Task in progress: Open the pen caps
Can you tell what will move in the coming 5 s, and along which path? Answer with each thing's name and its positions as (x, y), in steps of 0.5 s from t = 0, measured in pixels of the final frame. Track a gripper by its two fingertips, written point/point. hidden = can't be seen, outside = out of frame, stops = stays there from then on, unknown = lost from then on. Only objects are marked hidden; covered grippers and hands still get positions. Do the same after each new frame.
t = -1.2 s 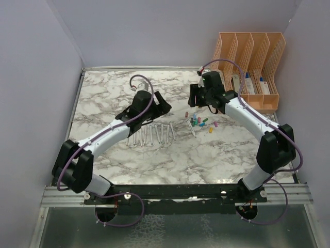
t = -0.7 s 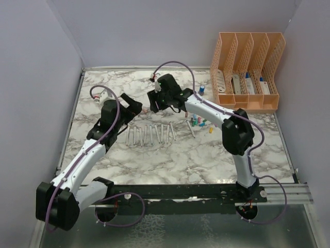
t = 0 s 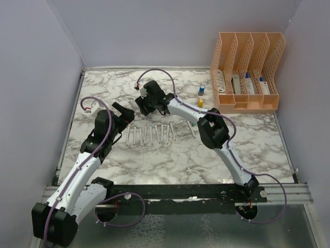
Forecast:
white pen: (139, 106) (139, 106) (139, 106) (151, 100) (156, 103) (158, 108) (159, 111) (160, 111) (160, 111) (162, 109) (165, 102)
robot's left gripper: (120, 122)/(132, 111) (119, 124)/(131, 112) (119, 124)/(131, 113) (133, 121)/(144, 112) (150, 107)/(159, 99) (158, 108)/(165, 102) (162, 105)/(162, 104) (162, 105)/(162, 104) (162, 105)/(163, 104) (162, 105)/(163, 104) (165, 90)/(165, 90)
robot's right gripper: (141, 113)/(148, 107) (141, 112)/(145, 108) (143, 110)/(144, 110) (155, 107)/(156, 107) (162, 112)/(163, 112) (161, 116)/(162, 116) (161, 114)/(162, 114) (160, 117)/(167, 115) (159, 117)/(164, 116) (160, 118)/(161, 118) (172, 126)/(173, 125)

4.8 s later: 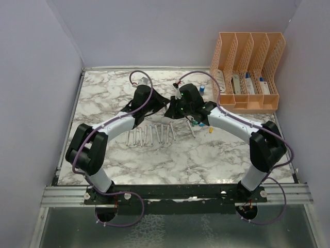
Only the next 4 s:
white pen: (166, 106) (164, 97) (179, 116) (182, 120) (185, 124) (188, 127) stops
robot's left gripper: (167, 101)/(168, 100) (166, 92)/(167, 91) (182, 112)/(183, 112) (182, 120)/(183, 119) (180, 123)/(182, 122) (177, 124)/(181, 122) (162, 109)/(177, 104) (126, 102)/(144, 96) (111, 126)/(126, 118)
robot's right gripper: (166, 116)/(167, 116) (185, 126)/(186, 126) (206, 124)/(207, 124) (205, 127)/(207, 126) (203, 128)/(206, 128) (202, 128)/(206, 128) (196, 118)/(213, 118) (205, 98)/(223, 101) (222, 110)/(239, 116)

